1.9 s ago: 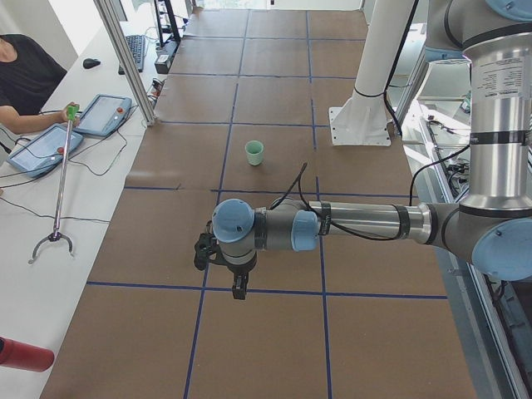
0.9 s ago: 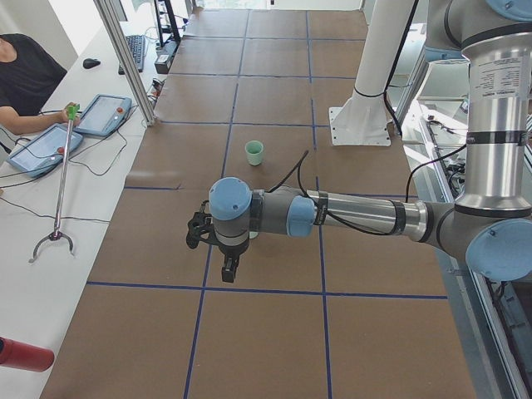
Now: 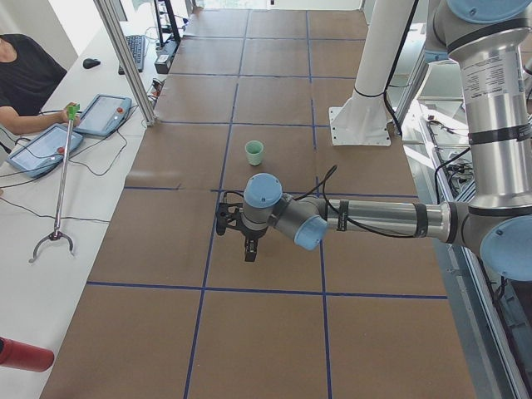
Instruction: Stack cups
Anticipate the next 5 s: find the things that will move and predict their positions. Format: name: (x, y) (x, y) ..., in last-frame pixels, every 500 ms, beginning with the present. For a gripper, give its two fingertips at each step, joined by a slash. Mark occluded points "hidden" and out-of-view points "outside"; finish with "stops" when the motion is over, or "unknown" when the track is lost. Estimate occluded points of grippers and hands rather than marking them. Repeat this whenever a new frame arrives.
light green cup: hidden hidden (249, 225) (249, 220) (249, 214) (249, 208) (237, 174) (238, 144) (245, 134) (247, 137) (249, 139)
robot gripper: (249, 261)/(251, 254) (248, 254)/(249, 241) (246, 247)/(247, 228) (247, 238)/(248, 222) (248, 229)/(248, 218) (249, 220)/(249, 214) (240, 181)/(240, 176) (243, 150)/(242, 145) (250, 139)/(249, 135) (252, 141)/(251, 137) (253, 143)/(253, 139)

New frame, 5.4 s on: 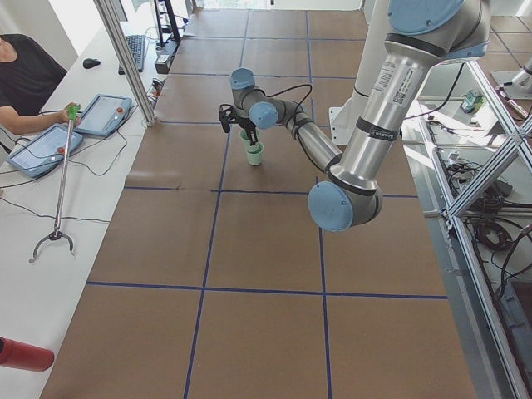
robot gripper: (254, 145)/(254, 140) (255, 145)/(254, 140) (256, 146)/(255, 140) (249, 161)/(248, 154) (224, 205)/(224, 199) (199, 250)/(201, 243) (208, 297)/(211, 288) (217, 306)/(219, 298) (225, 309)/(227, 301) stops

